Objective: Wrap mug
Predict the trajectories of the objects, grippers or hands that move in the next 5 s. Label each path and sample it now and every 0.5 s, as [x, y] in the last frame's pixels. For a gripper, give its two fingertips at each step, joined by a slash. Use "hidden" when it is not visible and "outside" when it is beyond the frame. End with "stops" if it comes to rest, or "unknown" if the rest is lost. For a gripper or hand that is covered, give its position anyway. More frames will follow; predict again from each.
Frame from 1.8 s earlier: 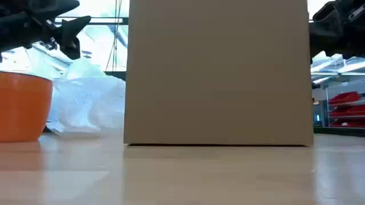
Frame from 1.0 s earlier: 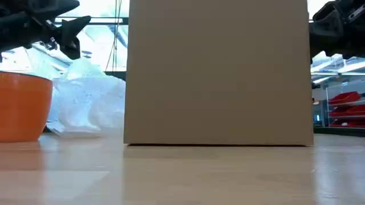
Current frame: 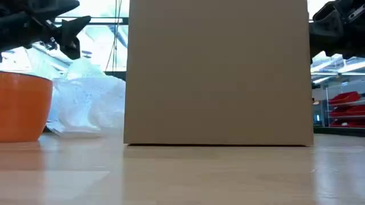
left gripper: [79, 3]/[91, 18] [79, 3]/[91, 18] [79, 3]/[91, 18] [79, 3]/[91, 18] [79, 3]/[91, 18] [79, 3]/[91, 18] [79, 3]/[91, 18] [79, 3]/[91, 18] [79, 3]/[91, 18] [77, 3]/[89, 14] [63, 0]/[80, 0]

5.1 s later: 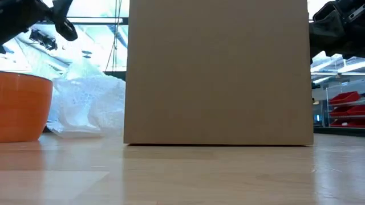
left gripper: [58, 0]/[76, 0] [54, 0]/[73, 0] [68, 0]/[87, 0] outside outside outside outside outside [29, 6]/[44, 27] [5, 33]/[20, 46] [0, 43]/[15, 54]

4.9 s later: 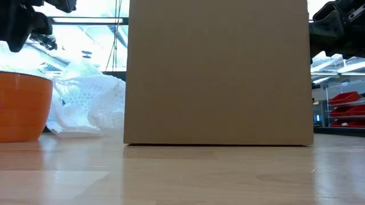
brown cardboard box: [218, 64] [218, 64] [218, 64] [218, 64] [218, 64] [218, 64] [218, 64] [216, 64] [203, 63] [197, 64] [197, 64]
left gripper: [0, 40]/[15, 52] [0, 54]/[13, 64] [0, 67]/[13, 75] [2, 69]/[22, 77] [3, 69]/[23, 78] [1, 79]/[14, 85] [0, 93]/[13, 96] [0, 107]/[13, 106] [0, 113]/[10, 109] [0, 113]/[6, 109] [0, 110]/[5, 108]
right gripper: [288, 10]/[278, 23] [285, 11]/[276, 23] [280, 12]/[272, 23] [271, 13]/[263, 23] [270, 13]/[263, 24] [268, 14]/[261, 24] [267, 15]/[260, 25] [263, 14]/[256, 24] [250, 5]/[245, 15] [245, 0]/[240, 10] outside

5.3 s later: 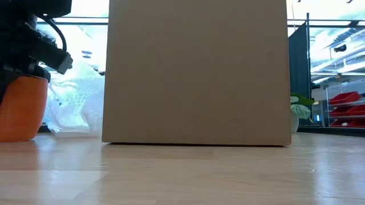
brown cardboard box: [197, 64] [219, 64] [231, 65] [230, 66] [221, 66] [213, 66] [212, 66] stops
left gripper: [0, 109]/[4, 106] [0, 107]/[3, 105] [0, 105]/[1, 103] [0, 104]/[0, 102] [0, 100]/[1, 98] [0, 94]/[3, 93] [0, 79]/[6, 82] [0, 64]/[9, 71] [39, 12]/[54, 24] outside outside

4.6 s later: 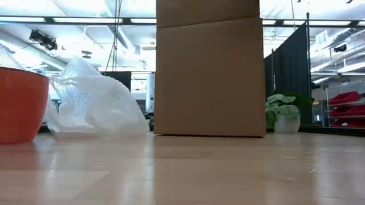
left gripper: outside outside outside outside outside outside outside outside [124, 23]/[119, 22] [93, 47]/[97, 41] [68, 65]/[76, 62]

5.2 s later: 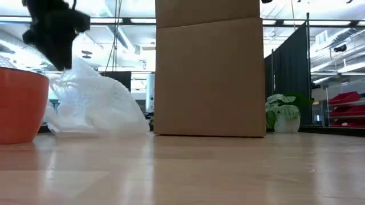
clear bubble wrap sheet: [95, 102] [110, 99] [113, 66] [119, 50] [131, 75] [113, 85] [136, 45] [148, 32] [121, 43] [103, 56] [92, 69]
left gripper: [60, 71]/[70, 69] [98, 67]/[104, 66] outside outside outside [112, 56]/[117, 55] [145, 27]/[149, 25] outside [145, 56]/[151, 54] outside outside
right gripper: outside outside outside outside outside [178, 12]/[195, 22] outside outside [174, 40]/[178, 47] outside outside

